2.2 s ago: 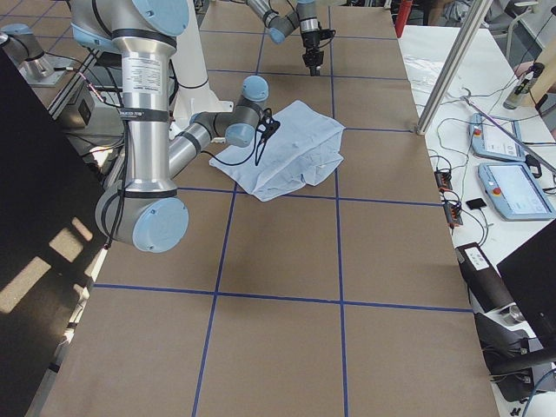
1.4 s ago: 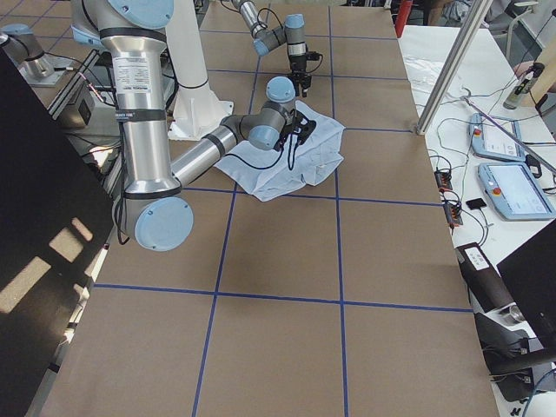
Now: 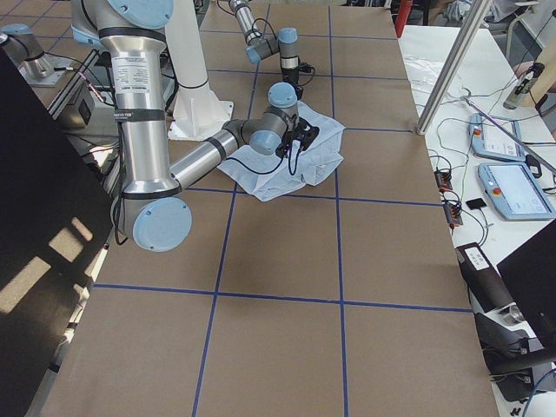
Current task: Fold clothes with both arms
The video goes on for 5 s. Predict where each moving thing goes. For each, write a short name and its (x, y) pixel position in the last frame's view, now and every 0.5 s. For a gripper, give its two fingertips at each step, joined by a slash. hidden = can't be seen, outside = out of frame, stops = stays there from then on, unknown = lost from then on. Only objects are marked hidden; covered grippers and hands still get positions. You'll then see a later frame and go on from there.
light blue shirt: (284, 151) (294, 144) (304, 138) (309, 137) (311, 136) (311, 136) (311, 136) (311, 136) (310, 138) (309, 141) (308, 142)
robot's left gripper: (290, 107)/(295, 109) (300, 103)/(300, 103) (332, 96)/(332, 96) (354, 103)/(355, 103) (352, 97)/(357, 98) (342, 84)/(347, 85) (339, 79)/(343, 80) (338, 78)/(342, 79) (338, 77)/(342, 78) (337, 74)/(342, 75) (337, 71)/(342, 72)
robot's right gripper: (300, 139)/(286, 156) (300, 140)/(287, 157) (302, 141)/(289, 158) (303, 133)/(291, 151) (293, 119)/(284, 137) (274, 120)/(272, 136) (267, 130)/(273, 141) (266, 141)/(274, 150) (267, 152)/(275, 161) (265, 168)/(274, 176) (266, 184)/(274, 193)

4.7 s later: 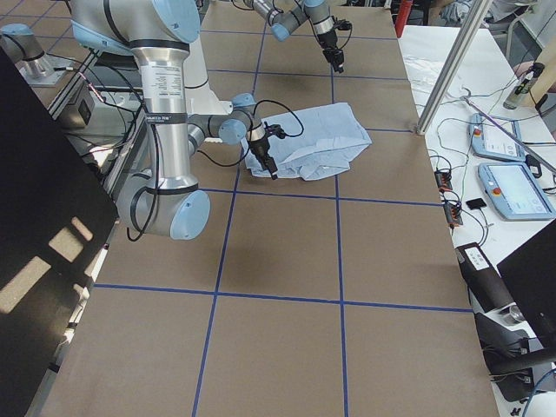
robot's left gripper: (337, 72)/(341, 73) (338, 70)/(342, 71) (338, 68)/(342, 69) (337, 66)/(342, 67) (337, 66)/(341, 67) (337, 66)/(341, 67) (337, 66)/(341, 67) (337, 65)/(341, 66) (336, 65)/(341, 65) (332, 66)/(337, 66) (311, 69)/(316, 70)
robot's right gripper: (266, 171)/(275, 179) (263, 190)/(272, 202) (267, 182)/(275, 196) (271, 166)/(271, 183) (272, 157)/(261, 174) (267, 158)/(252, 172) (264, 161)/(250, 175) (262, 165)/(252, 175) (256, 170)/(255, 171) (250, 164)/(250, 164) (246, 147)/(246, 147)

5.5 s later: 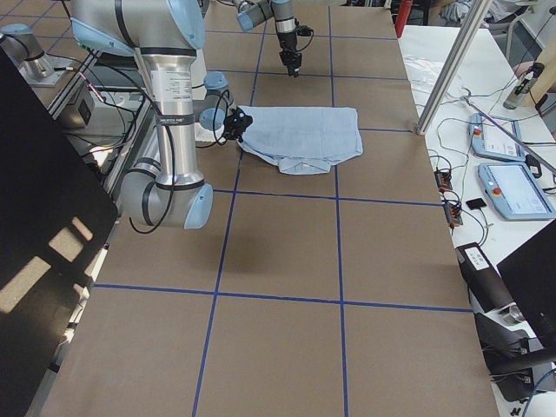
robot's left gripper: (291, 77)/(296, 78) (262, 92)/(267, 94) (246, 99)/(251, 102) (239, 103)/(244, 106) (238, 105)/(243, 109) (238, 106)/(242, 110) (238, 108)/(242, 111) (240, 109)/(240, 110) (247, 101)/(247, 101) (271, 88)/(271, 88) (291, 80)/(291, 80)
robot's right gripper: (241, 141)/(241, 141) (241, 143)/(241, 143) (241, 142)/(241, 142) (241, 142)/(240, 142) (241, 142)/(240, 142) (240, 142)/(240, 142) (240, 142)/(240, 142) (240, 141)/(240, 141) (245, 133)/(245, 133) (261, 125)/(261, 125) (281, 120)/(281, 120)

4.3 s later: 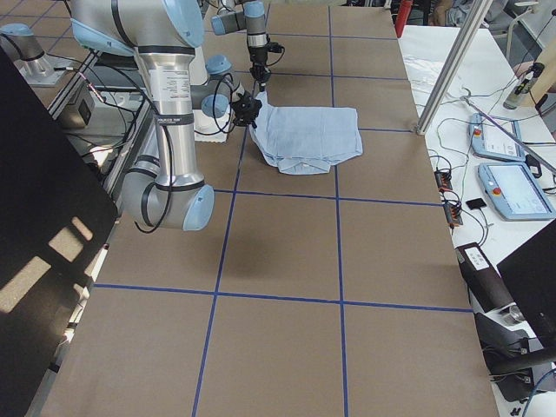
light blue shirt: (306, 136) (310, 137) (315, 137) (319, 137) (324, 137) (328, 137) stops
robot's left gripper: (262, 92)/(262, 92) (283, 82)/(283, 82) (303, 81)/(303, 81) (323, 86)/(323, 86) (339, 95)/(340, 95) (349, 101)/(349, 101) (354, 102)/(354, 102) (355, 104)/(356, 104) (357, 99)/(362, 100) (354, 79)/(356, 81) (353, 44)/(353, 47)
robot's right gripper: (255, 127)/(255, 127) (272, 120)/(272, 120) (296, 121)/(295, 121) (326, 124)/(326, 124) (350, 130)/(350, 130) (359, 135)/(359, 135) (363, 140)/(363, 140) (365, 143)/(363, 144) (373, 139)/(365, 149) (369, 150)/(362, 166) (362, 173)/(359, 193)

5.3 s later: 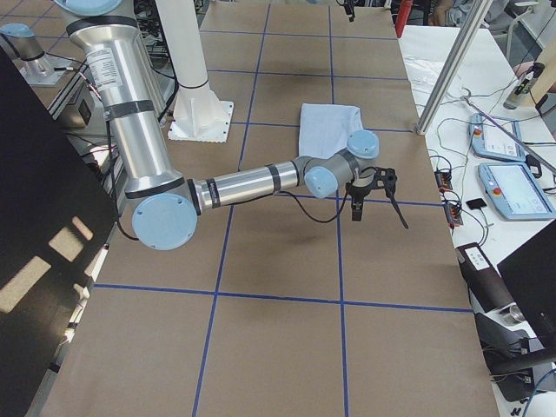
robot's left gripper: (353, 21)/(351, 25) outside/(332, 5) outside/(326, 2) outside outside outside/(318, 1) outside/(315, 3) outside/(314, 3) outside/(321, 3) stops
robot's right gripper: (356, 194)/(356, 217) (344, 231)/(346, 258) (329, 245)/(332, 275) (319, 256)/(323, 286) (314, 259)/(318, 289) (314, 259)/(318, 288) (312, 260)/(314, 289) (311, 258)/(314, 288) (311, 264)/(314, 293) (308, 257)/(310, 286) (308, 255)/(310, 284)

